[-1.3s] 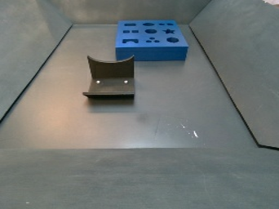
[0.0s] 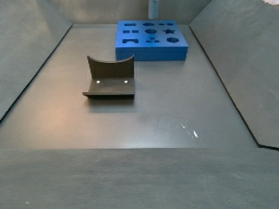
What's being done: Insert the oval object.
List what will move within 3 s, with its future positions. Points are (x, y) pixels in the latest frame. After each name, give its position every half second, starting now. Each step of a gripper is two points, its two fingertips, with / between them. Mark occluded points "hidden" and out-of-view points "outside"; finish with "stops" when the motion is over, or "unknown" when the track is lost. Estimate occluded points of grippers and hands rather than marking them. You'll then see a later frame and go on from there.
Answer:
light blue oval peg: (153, 5) (154, 5) (154, 4) (153, 5) (149, 9) (149, 11) (150, 12)
robot gripper: (156, 1)/(151, 0) (156, 1)/(153, 0) (155, 0)/(154, 0) outside (145, 9)/(150, 7) (147, 9)/(152, 7) (147, 12)/(153, 10)

